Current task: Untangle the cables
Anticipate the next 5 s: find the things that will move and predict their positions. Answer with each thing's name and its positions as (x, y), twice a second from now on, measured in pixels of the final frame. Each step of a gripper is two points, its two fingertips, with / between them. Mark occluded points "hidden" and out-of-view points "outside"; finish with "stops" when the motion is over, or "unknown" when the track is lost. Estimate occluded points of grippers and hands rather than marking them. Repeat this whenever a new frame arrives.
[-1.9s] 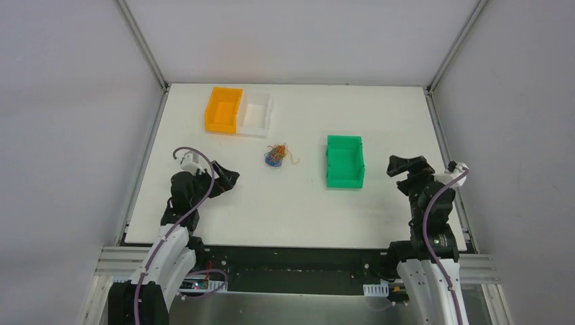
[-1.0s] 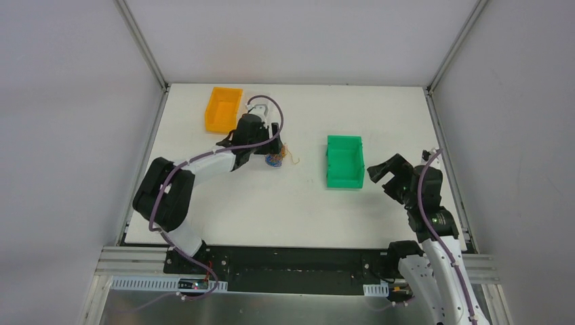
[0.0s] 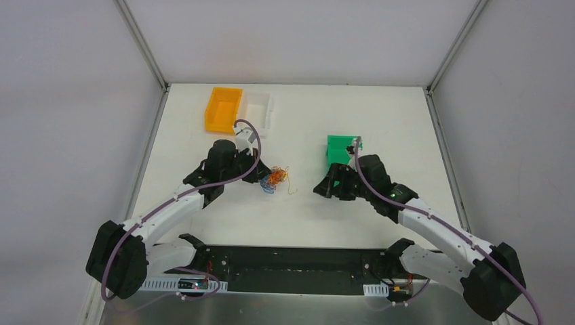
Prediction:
tangled multicolored cable bundle: (274, 180) (277, 184) (278, 184) (278, 183) (260, 182) (242, 180) (239, 185) (243, 187) (255, 182) (263, 173) (266, 171)
yellow cable: (282, 177) (285, 182) (288, 181) (290, 180) (293, 178) (296, 176) (295, 181) (292, 187) (289, 196) (296, 196) (299, 196)
red cable: (278, 176) (281, 181) (282, 181) (282, 180) (263, 179) (243, 178) (240, 182) (246, 184) (259, 180) (267, 171) (270, 169)
robot's left gripper: (271, 170)/(271, 170) (275, 174)/(275, 174) (278, 174)/(278, 174) (273, 173)/(274, 173) (242, 173)/(242, 173) (222, 176)/(222, 176) (220, 180)/(221, 179) (232, 176)/(232, 176) (252, 173)/(252, 173) (258, 160)/(259, 160) (261, 157)/(262, 157)
robot's right gripper: (315, 189)/(330, 191) (294, 187)/(307, 185) (292, 184)/(298, 183) (308, 182)/(308, 182) (353, 177)/(353, 177) (384, 173)/(384, 173) (387, 176)/(387, 176) (370, 178)/(370, 178) (326, 190)/(343, 191) (305, 188)/(324, 183) (295, 189)/(311, 179)

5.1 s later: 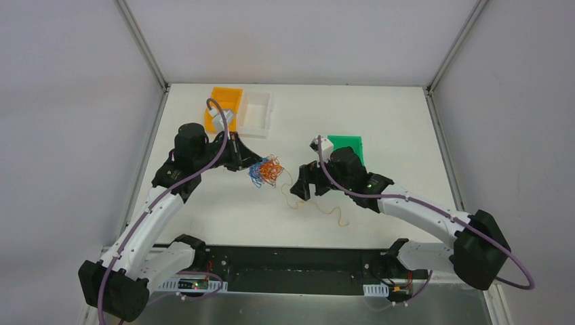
tangled multicolored cable bundle: (266, 171) (266, 171) (251, 168) (231, 170) (217, 173) (211, 176) hidden hidden (216, 176) (231, 179) (233, 179)
yellow cable: (299, 196) (298, 197) (320, 175) (336, 180) (344, 185) (351, 186) (369, 179) (372, 169) (370, 157) (367, 133) (360, 132)
red cable: (270, 169) (270, 170) (260, 165) (249, 168) (244, 174) (244, 180) hidden hidden (228, 183) (243, 186) (244, 186)
robot's left gripper: (262, 157)/(262, 157) (260, 158)/(261, 158) (230, 161)/(230, 161) (212, 162)/(213, 162) (200, 163)/(200, 163) (201, 163)/(202, 163) (175, 163)/(175, 163) (171, 165)/(171, 165) (208, 162)/(208, 162) (227, 164)/(228, 164) (223, 165)/(224, 165)
robot's right gripper: (291, 190)/(307, 180) (287, 173)/(287, 173) (344, 158)/(344, 158) (373, 169)/(373, 169) (391, 173)/(391, 173) (381, 172)/(381, 172) (413, 162)/(413, 162) (421, 166)/(421, 166) (400, 128)/(400, 128) (400, 94)/(400, 94) (383, 96)/(383, 96)

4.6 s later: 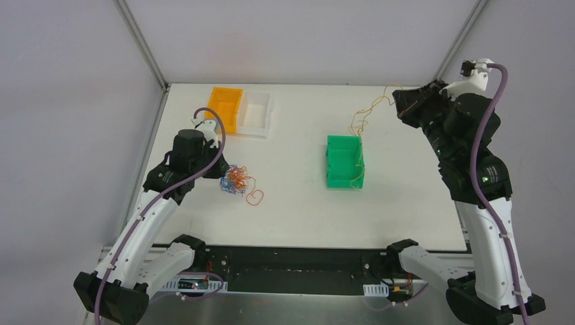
yellow cable: (367, 127) (357, 134) (350, 144) (348, 157) (346, 159) stops
robot's left gripper: (228, 165)/(228, 165) (222, 164)/(222, 164) (222, 164)/(222, 164) (222, 164)/(222, 164) (222, 164)/(222, 164) (222, 165)/(222, 165) (222, 165)/(222, 165) (223, 165)/(223, 165) (223, 165)/(224, 165) (225, 166)/(226, 166) (239, 171)/(240, 171)
robot's right gripper: (397, 91)/(397, 91) (377, 100)/(377, 100) (369, 126)/(369, 126) (371, 146)/(371, 146) (371, 150)/(371, 150) (368, 141)/(368, 141) (349, 153)/(349, 153) (349, 153)/(350, 153) (345, 137)/(359, 141) (331, 177)/(348, 180) (328, 184)/(345, 189)

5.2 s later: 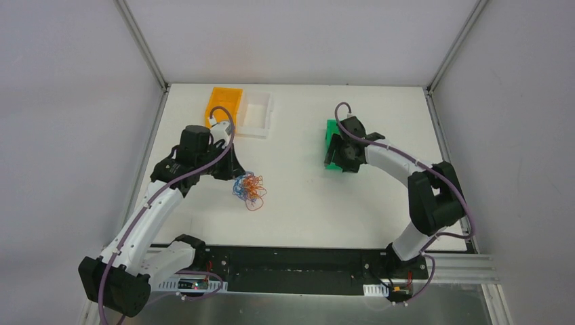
tangled multicolored cable bundle: (249, 188) (269, 183) (276, 179) (274, 172) (244, 164) (236, 168) (243, 183) (245, 187) (242, 181) (246, 172) (250, 163)
red cable: (254, 195) (284, 197) (288, 193) (284, 185) (302, 168) (317, 170) (300, 193) (292, 199) (290, 199) (290, 196) (297, 188)
robot's left gripper: (245, 171)/(245, 171) (267, 166)/(267, 166) (274, 161)/(274, 161) (273, 158)/(274, 158) (209, 150)/(209, 150) (197, 157)/(197, 157) (228, 163)/(228, 162) (235, 164)/(235, 164) (233, 159)/(233, 159) (234, 148)/(235, 148) (217, 146)/(218, 146)
robot's right gripper: (327, 164)/(343, 169) (305, 178)/(320, 177) (293, 192)/(303, 186) (287, 187)/(287, 187) (346, 165)/(346, 165) (387, 173)/(387, 173) (345, 178)/(358, 181) (301, 192)/(318, 185) (278, 196)/(291, 182) (264, 187)/(270, 180) (303, 170)/(303, 170)

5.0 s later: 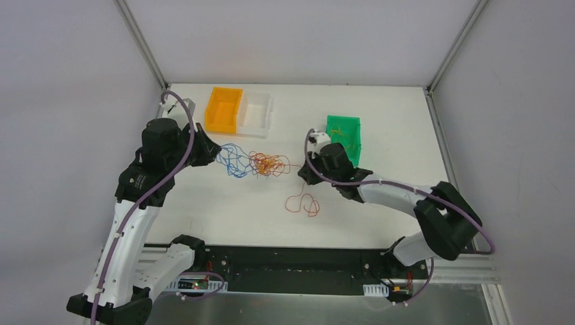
tangled multicolored cable bundle: (252, 162) (233, 173) (217, 189) (220, 197) stops
red cable: (295, 189) (335, 187) (342, 184) (337, 194) (335, 205) (337, 206) (341, 206) (344, 206) (346, 208) (351, 208) (356, 208)
robot's left gripper: (219, 146)/(220, 146) (201, 154)/(202, 154) (224, 162)/(233, 161) (247, 173)/(269, 174) (282, 194)/(305, 196) (299, 208)/(324, 206) (317, 209)/(342, 205) (325, 206)/(349, 202) (328, 203)/(351, 199) (335, 199)/(361, 197) (338, 198)/(364, 204)
robot's right gripper: (299, 172)/(299, 172) (368, 169)/(368, 169) (363, 161)/(363, 161) (352, 178)/(352, 178) (335, 196)/(352, 201) (354, 182)/(377, 193) (362, 181)/(381, 194) (354, 193)/(357, 196) (353, 195)/(362, 204) (373, 180)/(388, 196) (386, 176)/(400, 192)

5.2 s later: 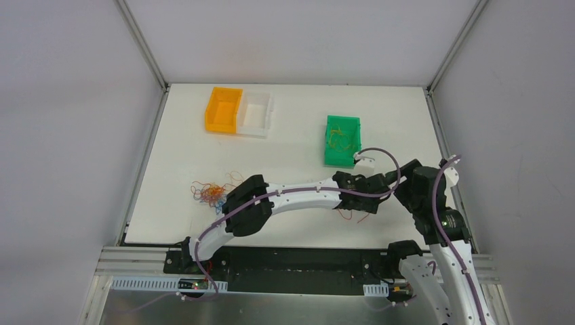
red cable: (356, 208) (358, 208) (357, 207) hidden (292, 183) (255, 149) (244, 110) (232, 113) (226, 122) (230, 130) (231, 132)
orange bin: (224, 110) (224, 110) (224, 110) (224, 110) (224, 110) (224, 110) (224, 110) (224, 110) (225, 114) (228, 124) (228, 126)
robot's left gripper: (341, 196)/(368, 204) (353, 197)/(379, 204) (347, 195)/(368, 202) (344, 195)/(344, 195) (287, 177)/(287, 178) (247, 147)/(248, 147) (241, 104)/(241, 104) (223, 100)/(223, 100) (229, 123)/(230, 123) (225, 124)/(237, 120) (219, 148)/(243, 143)
robot's right gripper: (388, 174)/(402, 191) (402, 180)/(416, 198) (424, 171)/(437, 190) (429, 165)/(442, 184) (395, 170)/(409, 185) (352, 182)/(365, 193) (350, 180)/(364, 189) stops

